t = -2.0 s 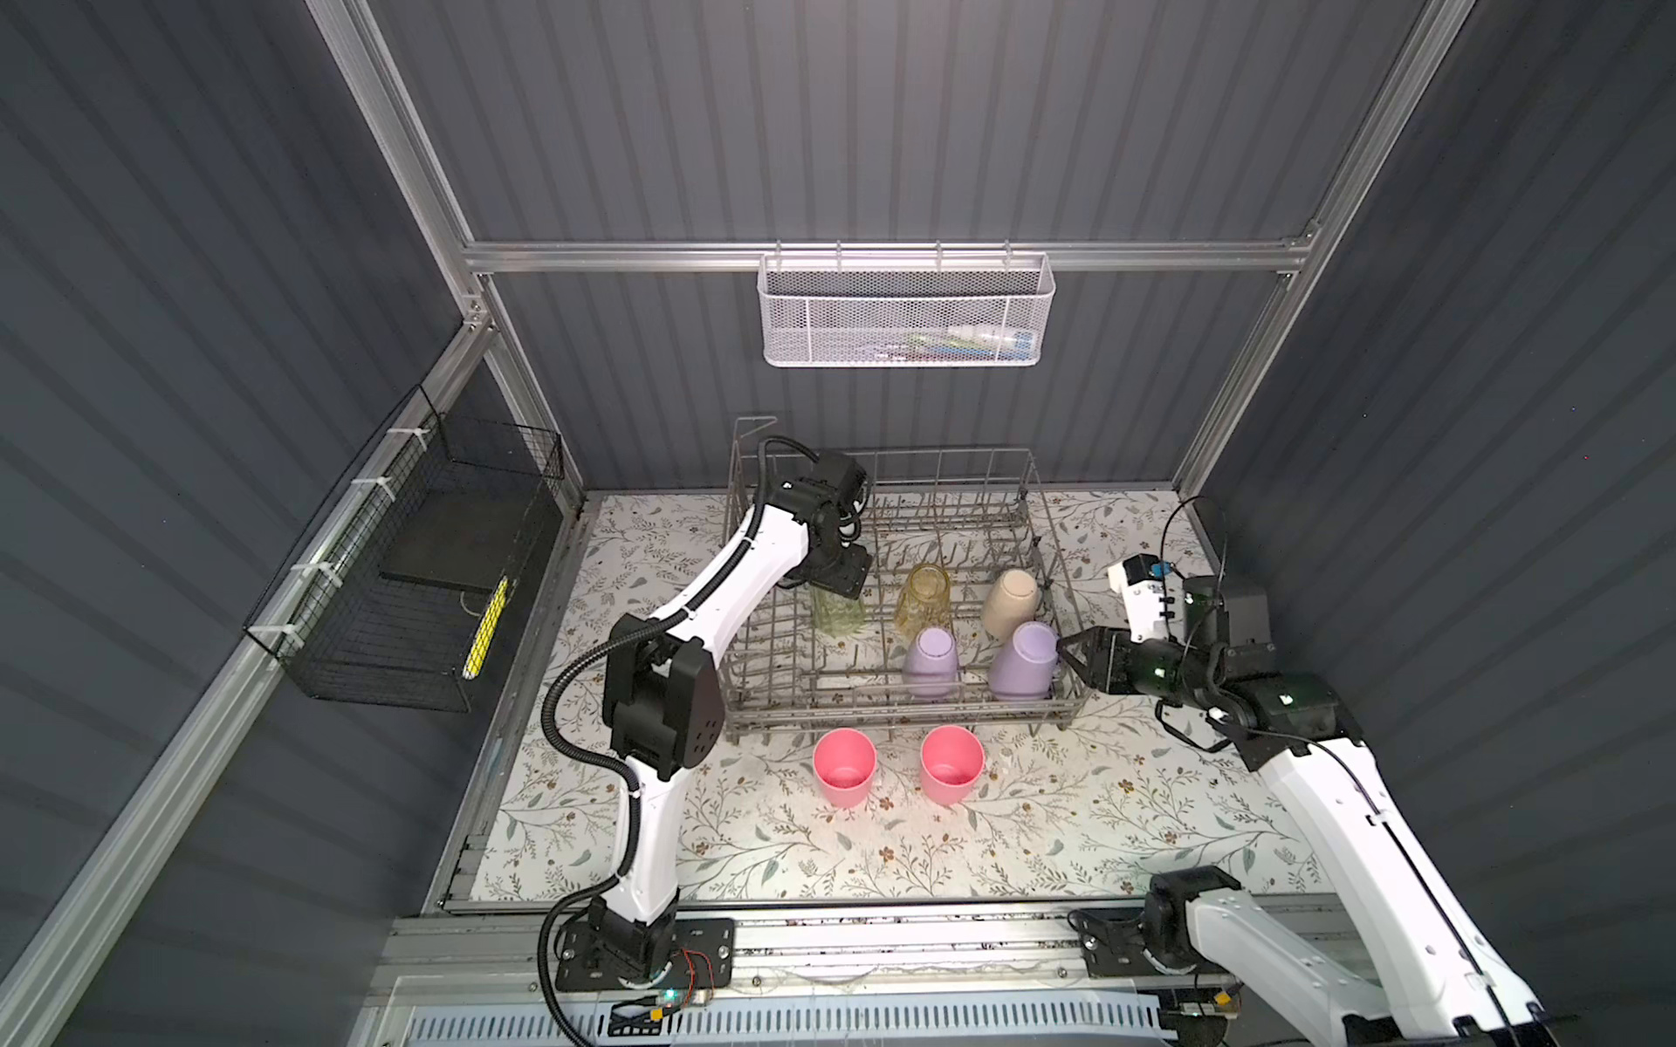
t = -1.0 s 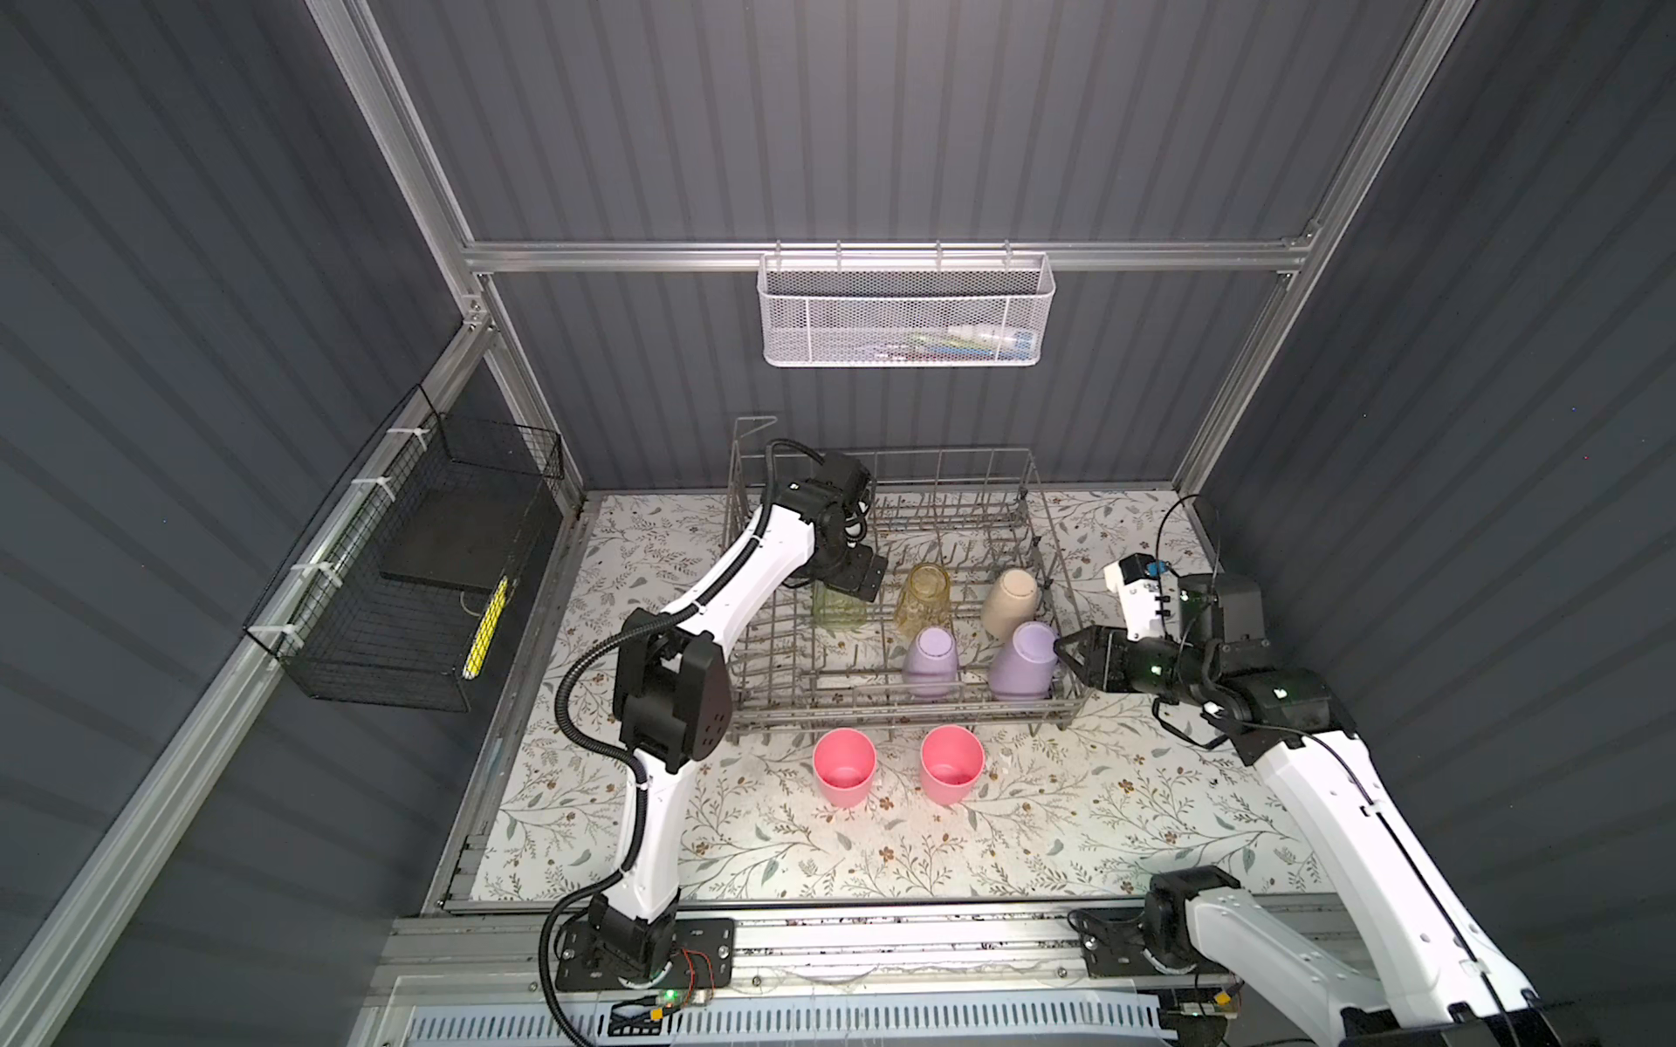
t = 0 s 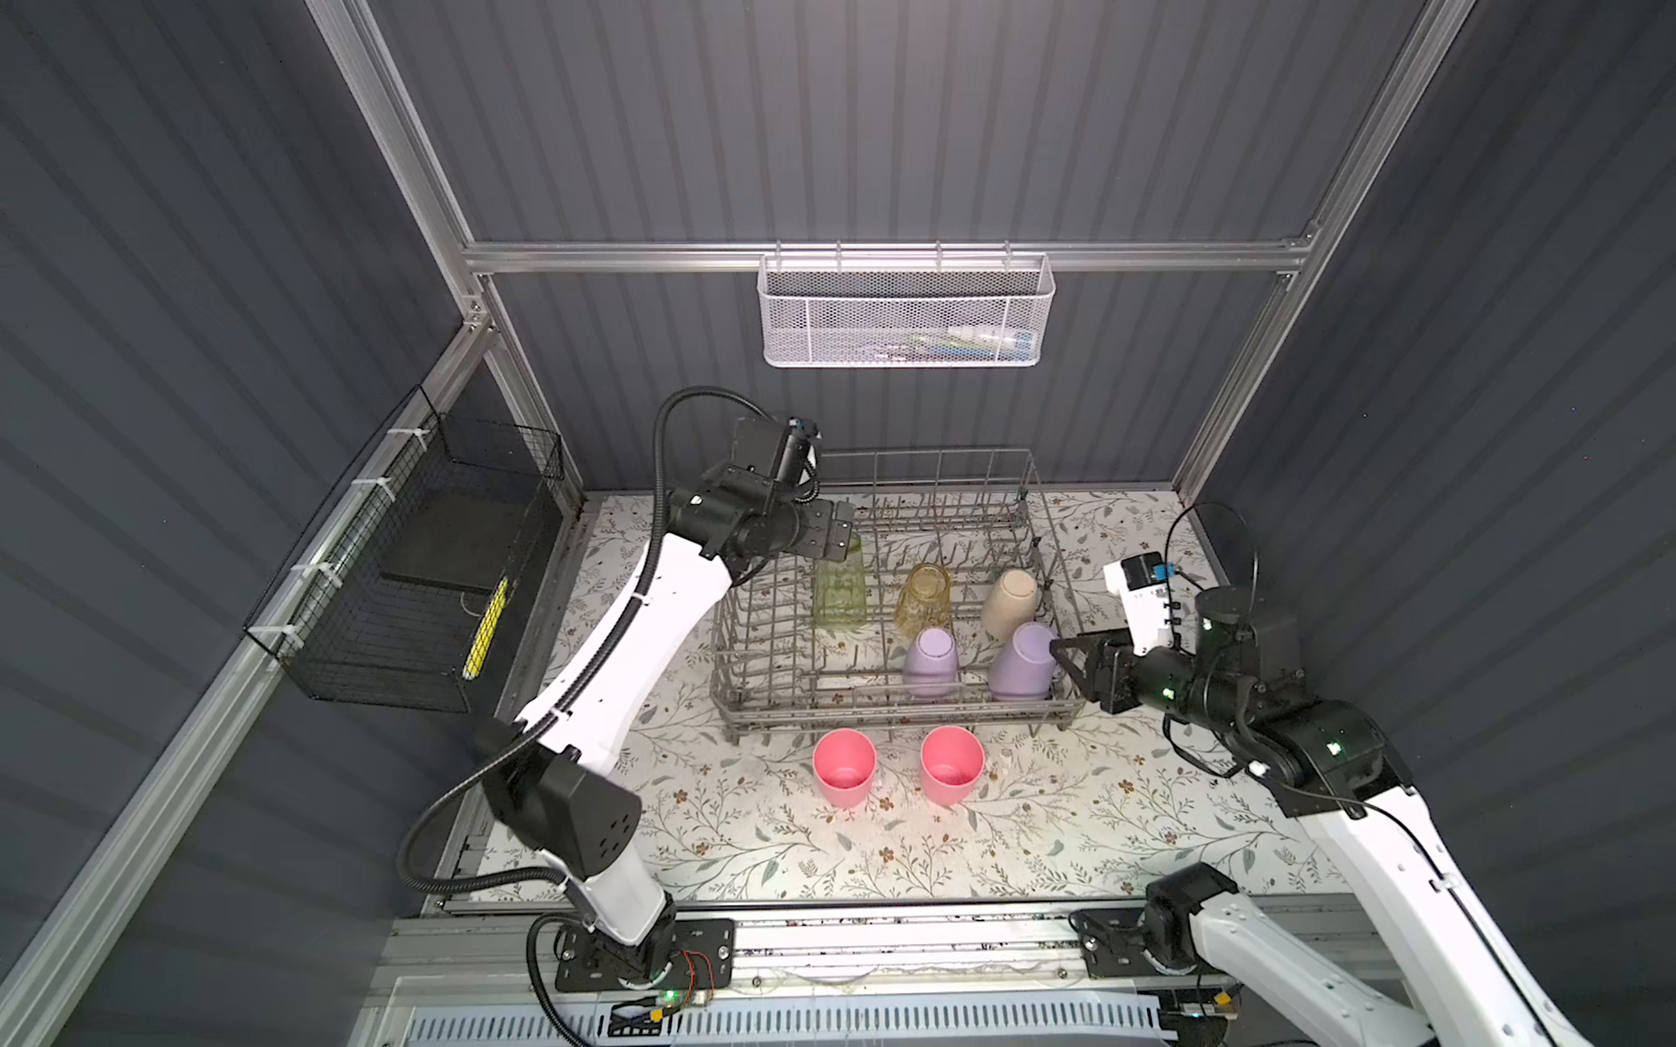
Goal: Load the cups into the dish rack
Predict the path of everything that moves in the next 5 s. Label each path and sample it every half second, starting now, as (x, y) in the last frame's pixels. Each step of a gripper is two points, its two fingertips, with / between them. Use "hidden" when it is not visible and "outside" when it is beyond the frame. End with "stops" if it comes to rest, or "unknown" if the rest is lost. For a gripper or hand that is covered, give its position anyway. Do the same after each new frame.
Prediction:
pink plastic cup: (951, 764) (951, 764) hidden (951, 764) (951, 764) (947, 762) (954, 705) (935, 641) (927, 600) (921, 578) (912, 578)
robot's left gripper: (776, 514)/(844, 528) (756, 514)/(829, 525) (750, 523)/(824, 535) (750, 527)/(823, 539) (751, 531)/(824, 542) (755, 532)/(827, 544) (774, 531)/(843, 542) (793, 533)/(848, 534) (827, 537)/(852, 536) (840, 542)/(851, 549) (862, 560)/(869, 569)
robot's right gripper: (1051, 645)/(1074, 639) (958, 777)/(978, 747) (936, 806)/(954, 774) (932, 812)/(948, 781) (939, 801)/(941, 798) (943, 799)/(943, 798) (971, 731)/(972, 731) (964, 652)/(964, 651) (966, 597)/(965, 597) (954, 580)/(954, 580) (941, 579)/(940, 579)

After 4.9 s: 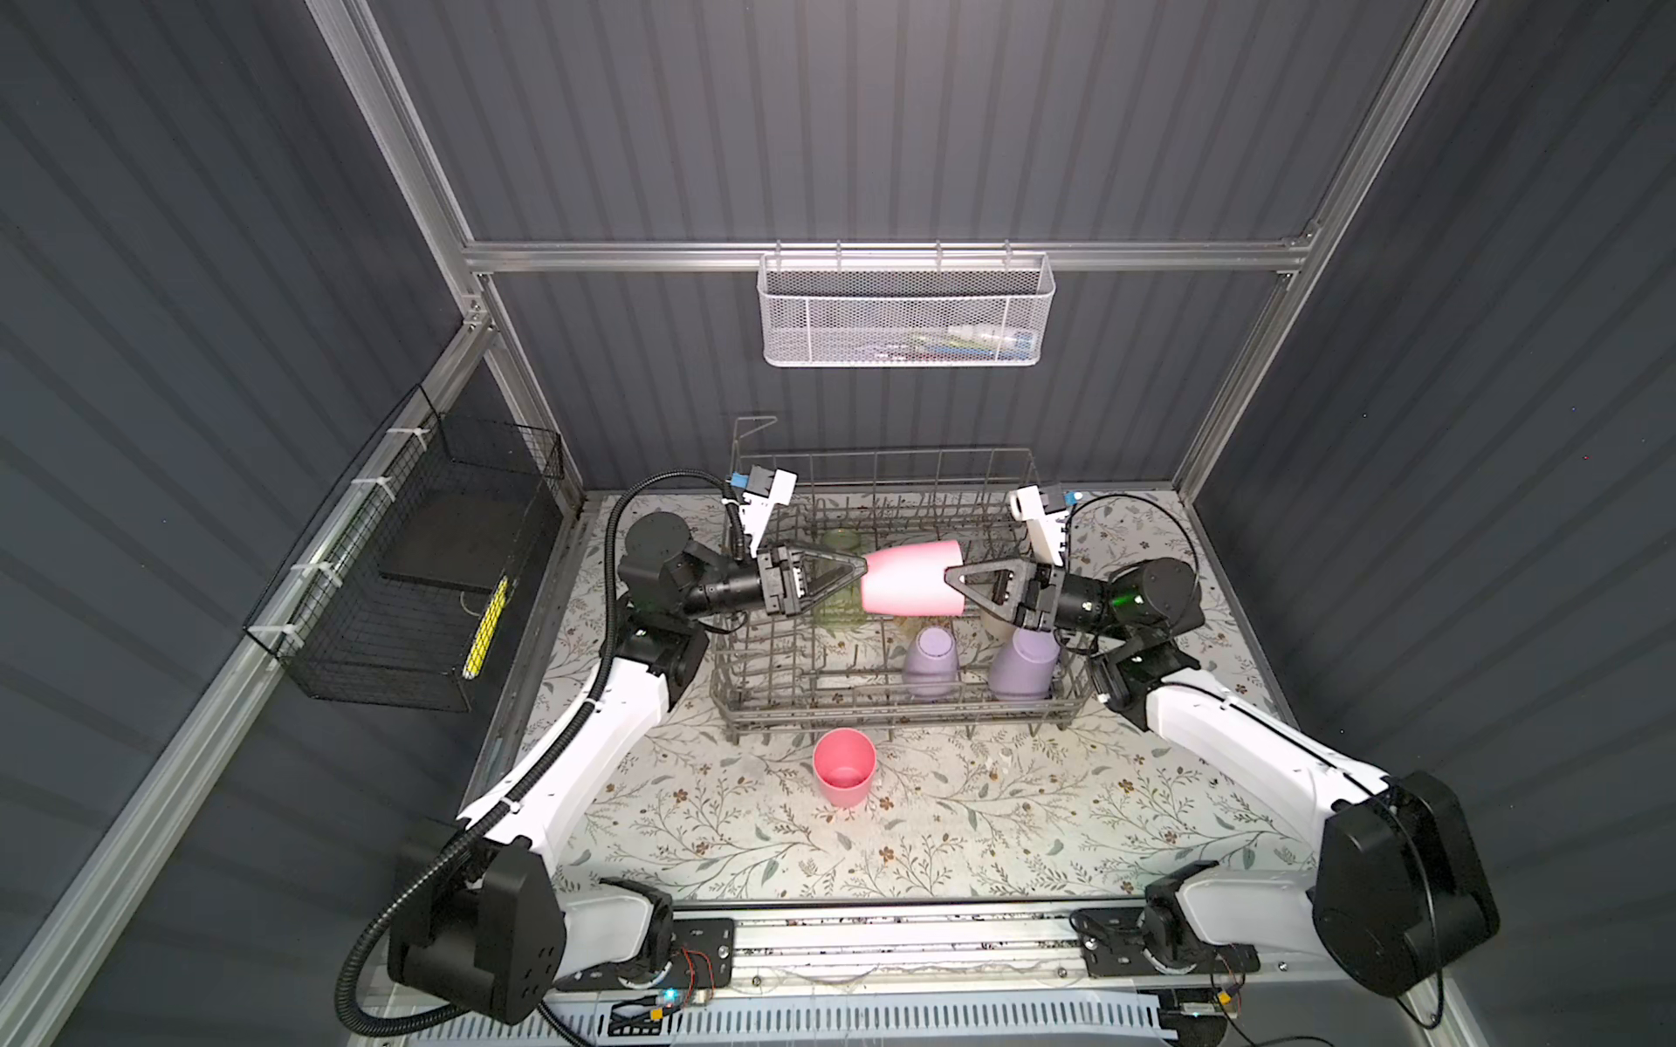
pink plastic cup: (914, 578) (904, 578) (894, 577) (890, 575) (890, 573) (890, 573) (872, 547) (841, 542) (833, 597) (838, 623) (838, 638)
robot's left gripper: (858, 557)/(865, 565) (874, 574)/(883, 584) (877, 576)/(885, 585) (879, 576)/(886, 584) (878, 574)/(885, 581) (877, 573)/(885, 580) (859, 553)/(873, 562) (807, 541)/(844, 548) (795, 590)/(838, 600) (807, 609)/(849, 624) (811, 622)/(852, 641)
robot's right gripper: (944, 579)/(944, 579) (934, 576)/(934, 576) (925, 576)/(925, 575) (921, 575)/(921, 575) (920, 572)/(918, 572) (934, 573)/(925, 570) (967, 587)/(962, 582) (1001, 604)/(1015, 602) (1008, 621)/(1024, 620) stops

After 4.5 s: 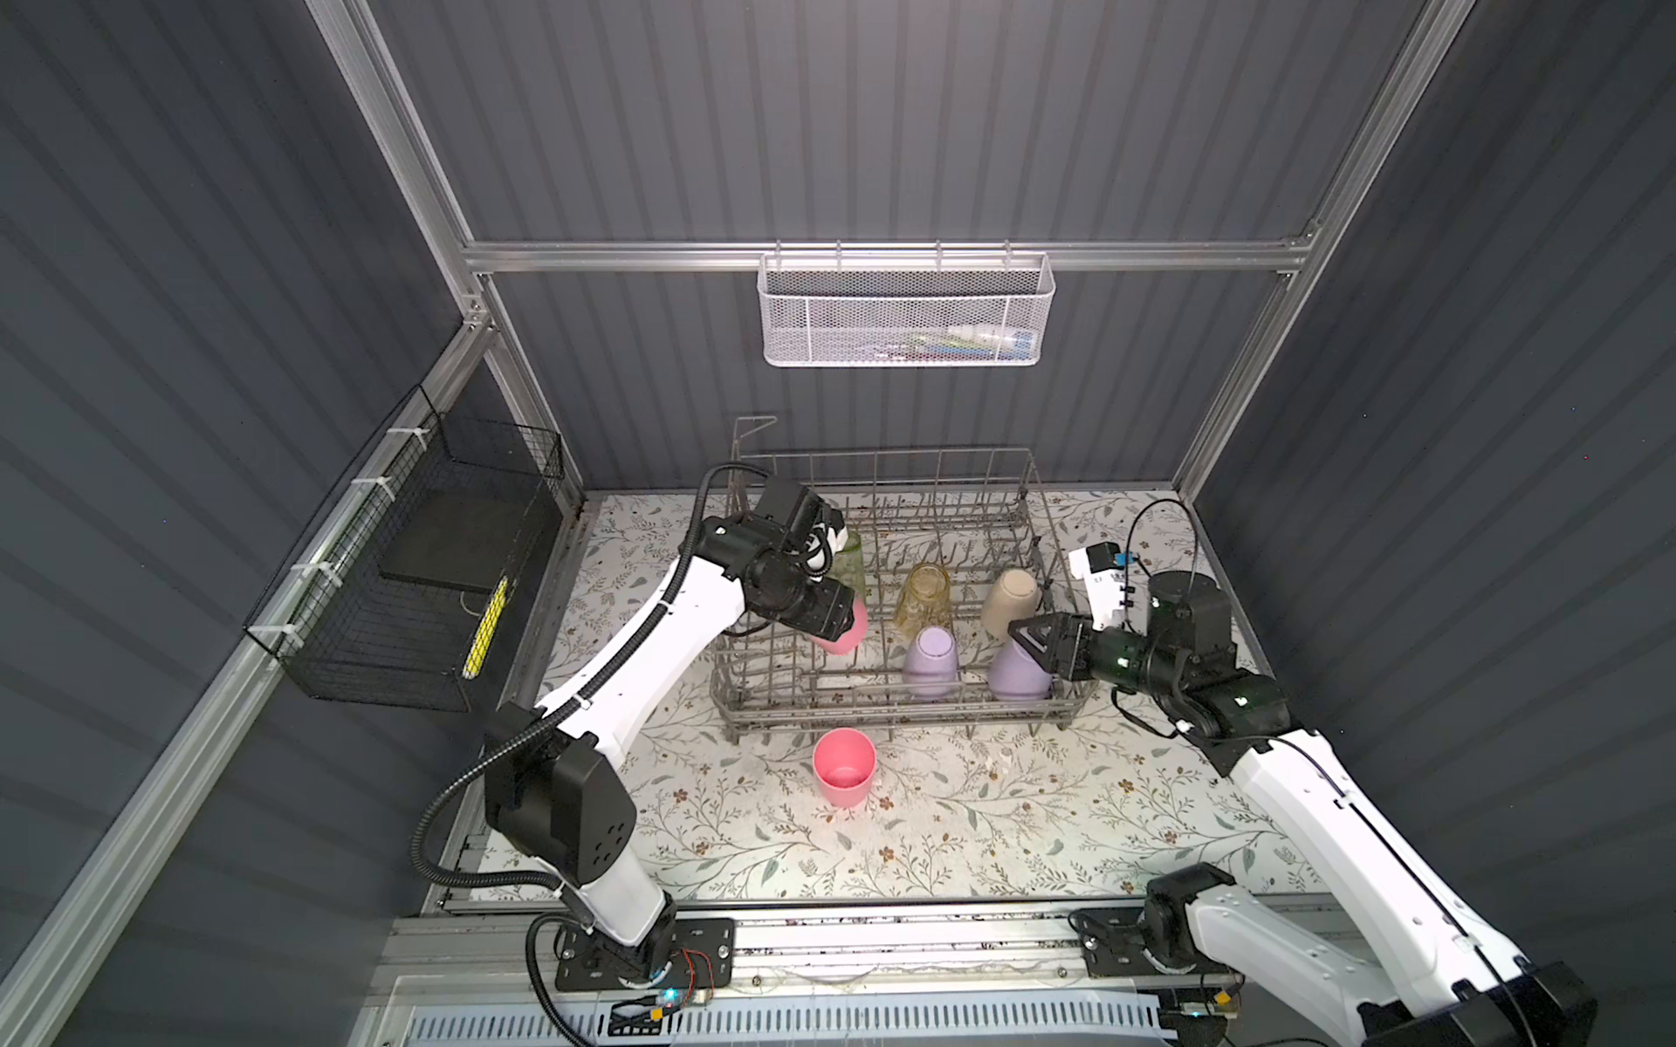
pink plastic cup: (838, 623) (838, 638) (838, 654) (837, 663) stops
robot's left gripper: (807, 609)/(849, 624) (811, 622)/(852, 641) (814, 634)/(855, 655) (817, 650)/(856, 673) (811, 653)/(859, 681) (810, 645)/(866, 676) (798, 578)/(865, 603) (717, 525)/(801, 534) (701, 535)/(786, 541) stops
robot's right gripper: (1011, 627)/(1028, 627) (1013, 630)/(1030, 630) (1014, 634)/(1031, 635) (1015, 636)/(1031, 637) (1014, 638)/(1030, 640) (1014, 639)/(1030, 640) (1012, 643)/(1029, 634) (896, 769)/(908, 735) (837, 804)/(844, 767) (821, 813)/(829, 779) (826, 810)/(832, 783)

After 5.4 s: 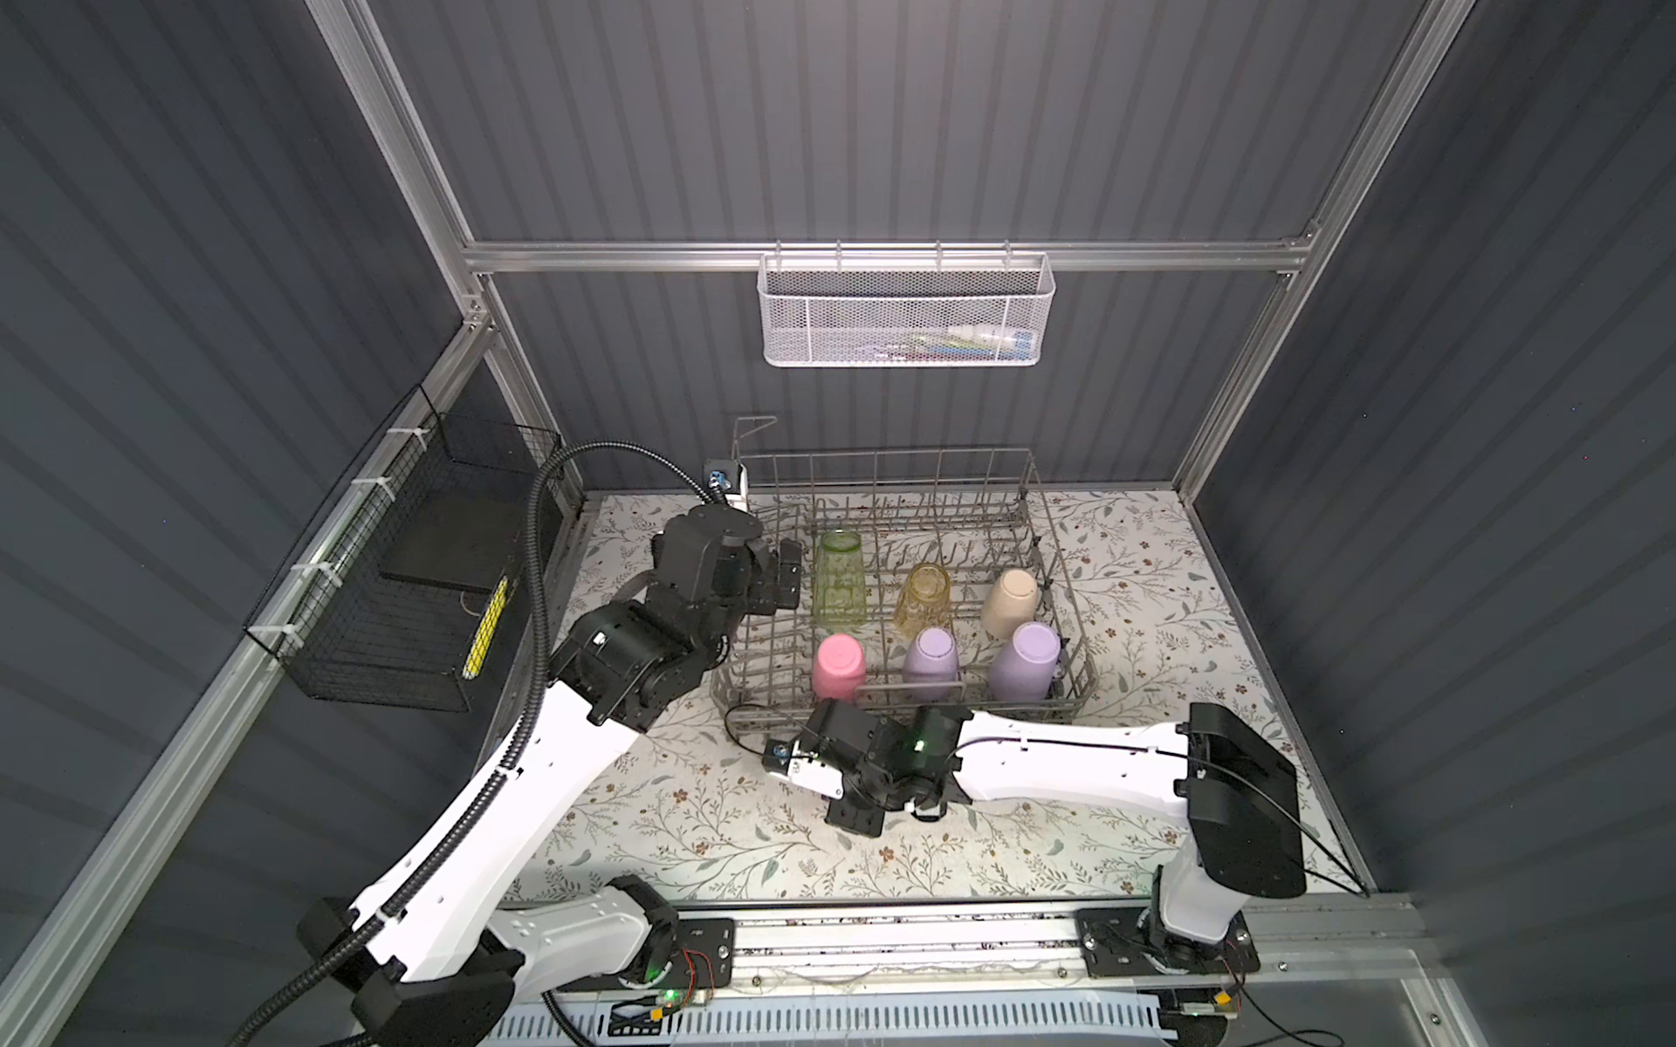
pink plastic cup: hidden (854, 730) (869, 695) (894, 635) (907, 602) (910, 595) (910, 594) (908, 592) (905, 588) (902, 586) (892, 583)
robot's left gripper: (701, 538)/(785, 545) (704, 538)/(788, 546) (777, 550)/(851, 568) (836, 558)/(895, 595) (867, 570)/(910, 616) (873, 580)/(904, 615) stops
robot's right gripper: (830, 799)/(831, 797) (845, 796)/(845, 795) (923, 674)/(923, 673) (935, 627)/(935, 627) (938, 598)/(937, 597) (945, 595)/(944, 595) (944, 594)/(943, 594) (942, 592)/(941, 591) (935, 585)/(935, 585) (937, 584)/(933, 583) (954, 586)/(940, 581)

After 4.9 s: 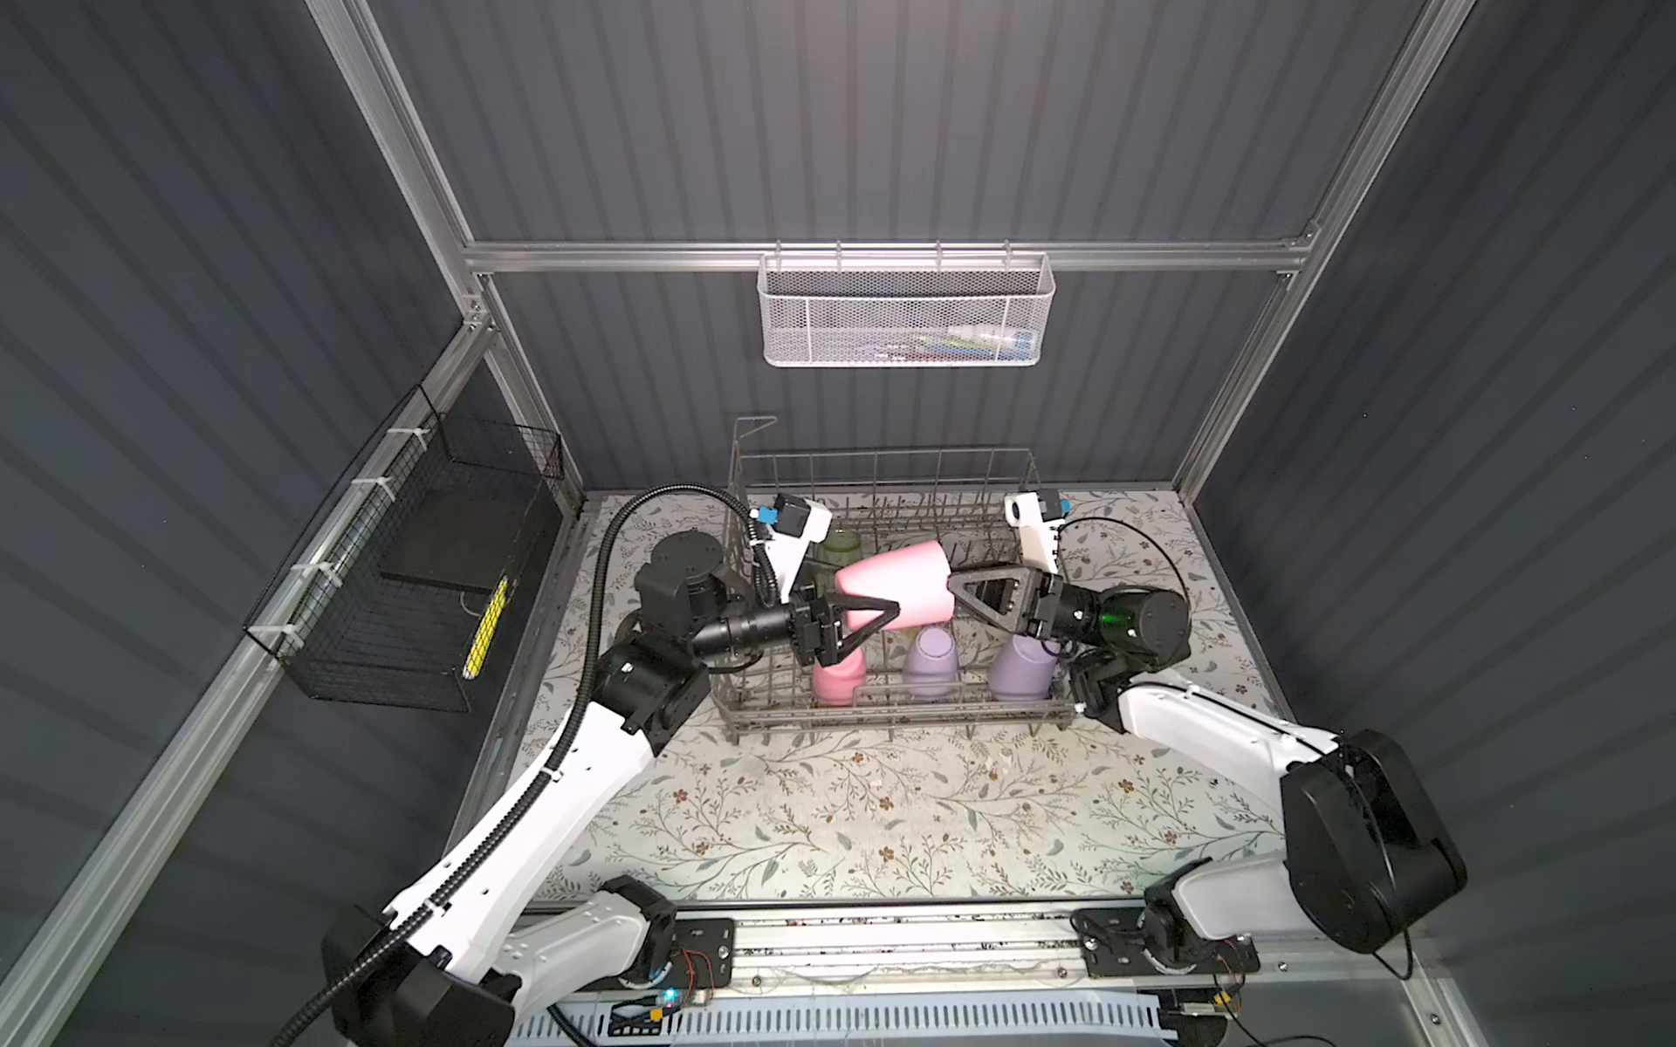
pink plastic cup: (896, 586) (878, 572) (841, 541) (820, 521) (800, 535) (785, 551) (782, 569) (780, 582) (776, 585) stops
robot's left gripper: (872, 579)/(896, 606) (849, 565)/(880, 591) (802, 537)/(844, 558) (782, 520)/(825, 528) (760, 537)/(805, 544) (749, 544)/(795, 552) (751, 560)/(796, 569) (752, 574)/(795, 586) stops
robot's right gripper: (947, 586)/(933, 581) (1011, 581)/(998, 575) (1021, 594)/(1023, 587) (1025, 621)/(1036, 615) (1028, 628)/(1042, 623) stops

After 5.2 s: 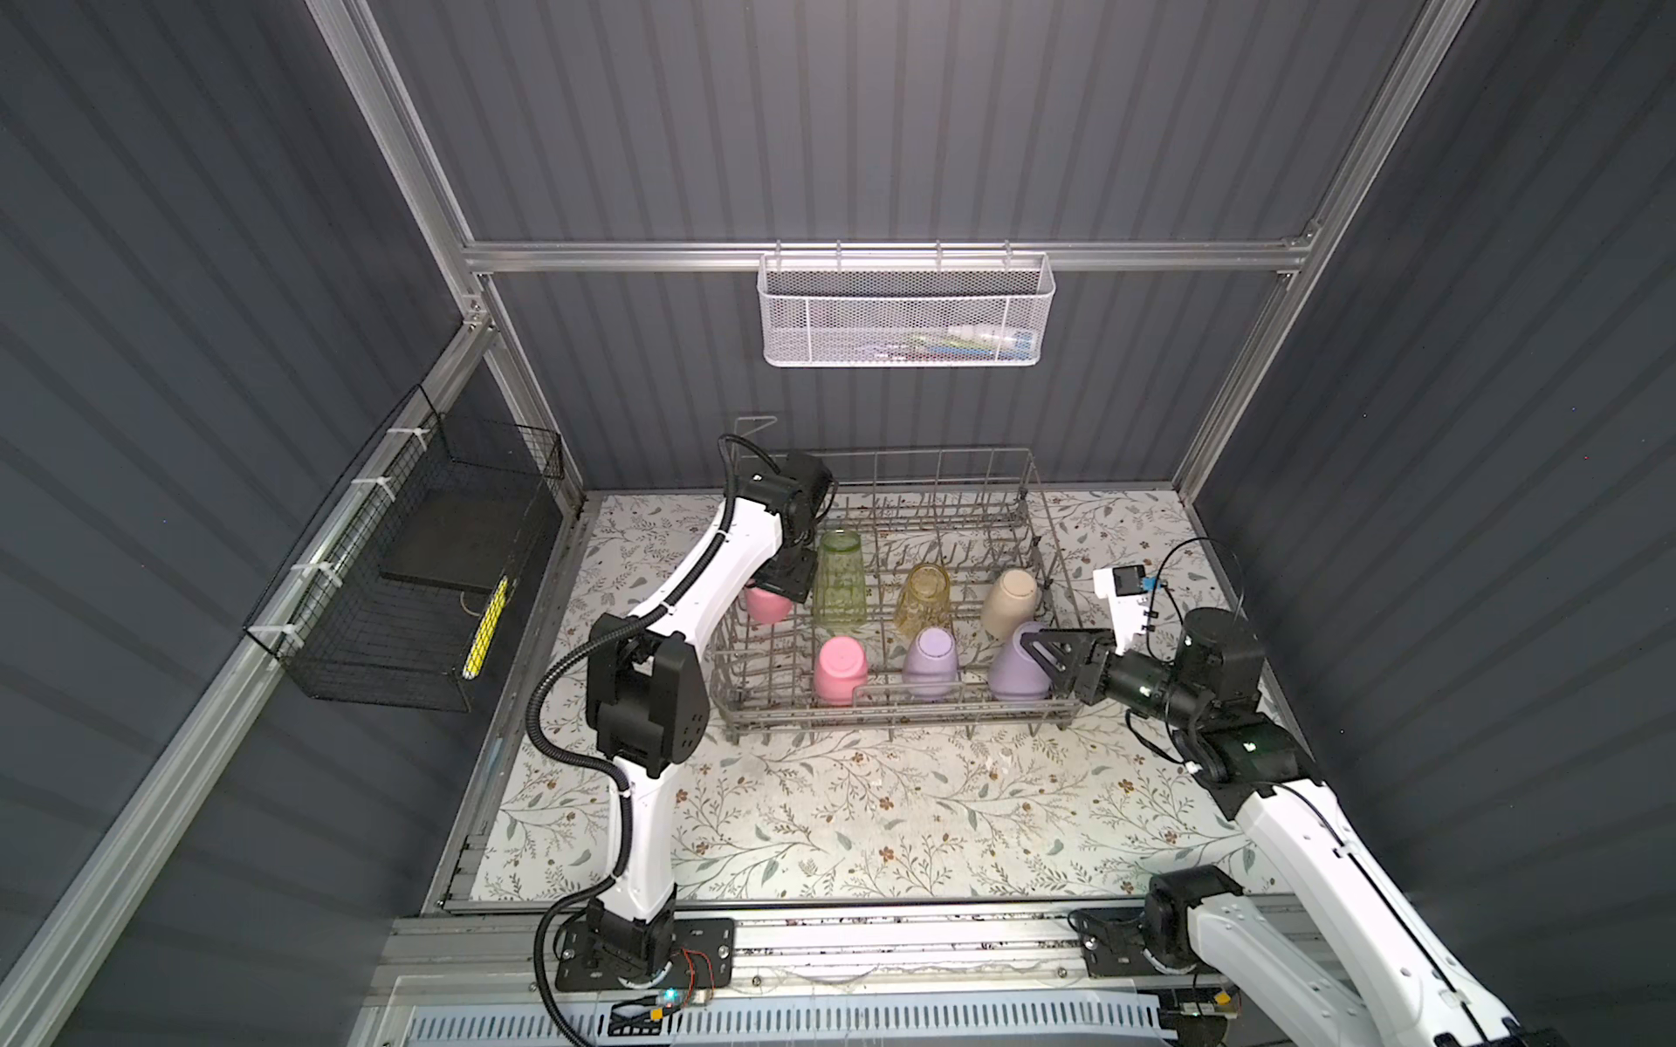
pink plastic cup: (770, 592) (770, 592) (765, 594) (767, 600) (767, 602) (770, 602) (770, 618) (761, 631) stops

